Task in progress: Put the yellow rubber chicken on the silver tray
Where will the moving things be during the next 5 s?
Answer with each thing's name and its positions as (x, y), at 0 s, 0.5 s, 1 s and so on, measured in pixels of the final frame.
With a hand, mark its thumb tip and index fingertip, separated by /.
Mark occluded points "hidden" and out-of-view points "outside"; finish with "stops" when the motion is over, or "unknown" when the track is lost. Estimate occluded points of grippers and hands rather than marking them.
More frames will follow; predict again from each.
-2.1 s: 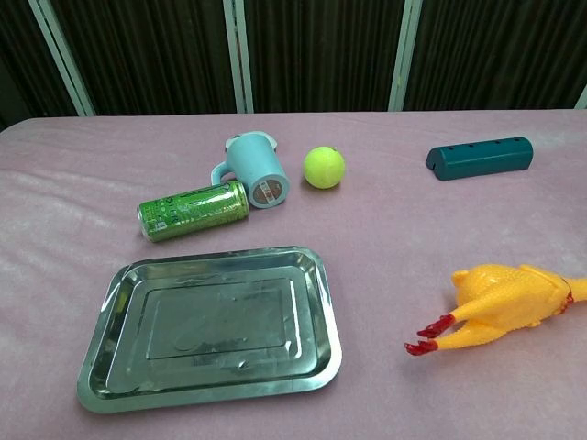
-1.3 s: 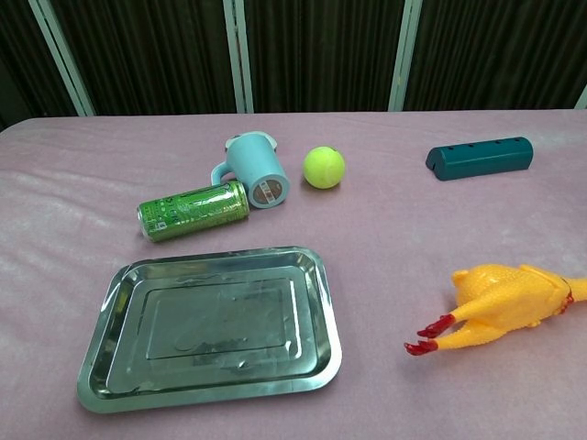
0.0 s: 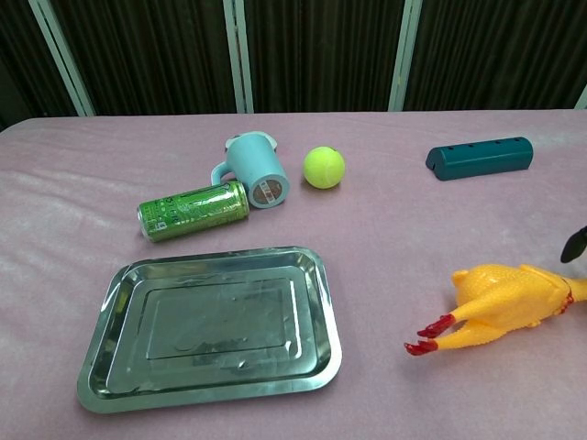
yellow rubber chicken: (525, 301) (532, 306) (521, 309) (503, 294) (500, 279) (506, 256) (497, 222) (462, 229) (422, 221) (396, 213) (394, 209)
left robot hand: outside outside outside outside outside outside outside (96, 180)/(145, 58) (232, 205)/(268, 91) (337, 232)/(347, 149) (366, 215)/(358, 171)
right robot hand: (585, 293)/(564, 260) (585, 312)/(574, 287) (579, 313)/(557, 287) (553, 292)/(539, 277) (558, 282)/(542, 266) (575, 264)/(559, 247) (573, 232)/(556, 217) (541, 226)/(524, 212) (500, 216)/(483, 202) (474, 207)/(456, 193) (472, 200)/(456, 187)

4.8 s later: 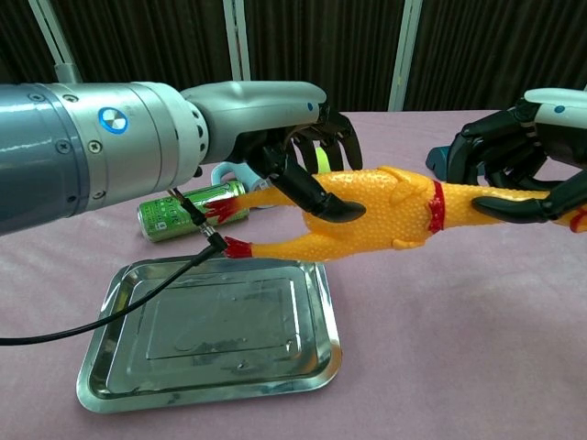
yellow rubber chicken: (394, 210) (394, 207) (399, 205) (403, 203) (404, 192) (404, 188) (408, 186) (409, 184) (413, 189) (407, 187) (332, 222)
left robot hand: (364, 211)/(359, 169) (369, 221)/(357, 174) (380, 214)/(365, 170) (386, 213)/(369, 168) (386, 214)/(367, 133) (390, 196)/(373, 149) (395, 190)/(380, 151) (391, 191)/(385, 146) (395, 180)/(366, 121) (269, 100)/(258, 38) outside
right robot hand: (472, 203)/(456, 189) (472, 197)/(456, 184) (474, 194)/(459, 182) (477, 189)/(461, 177) (481, 181)/(466, 168) (482, 178)/(467, 166) (487, 176)/(471, 163) (489, 174)/(474, 162) (493, 179)/(476, 166) (486, 178)/(471, 166) (409, 209)/(395, 197)

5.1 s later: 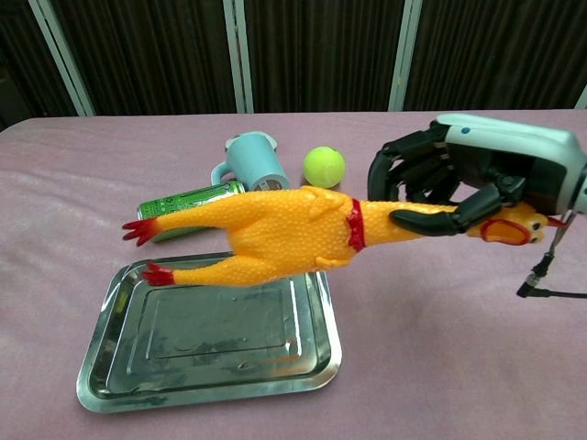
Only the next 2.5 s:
yellow rubber chicken: (314, 231) (222, 272) (193, 279) (188, 315) (200, 343) (199, 342)
silver tray: (212, 327) (212, 327) (211, 327) (207, 327) (194, 326) (194, 326)
right robot hand: (390, 216)/(376, 205) (294, 253)/(283, 241) (257, 263)/(251, 251) (255, 297)/(240, 265) (296, 301)/(252, 202) (372, 186)/(345, 137)

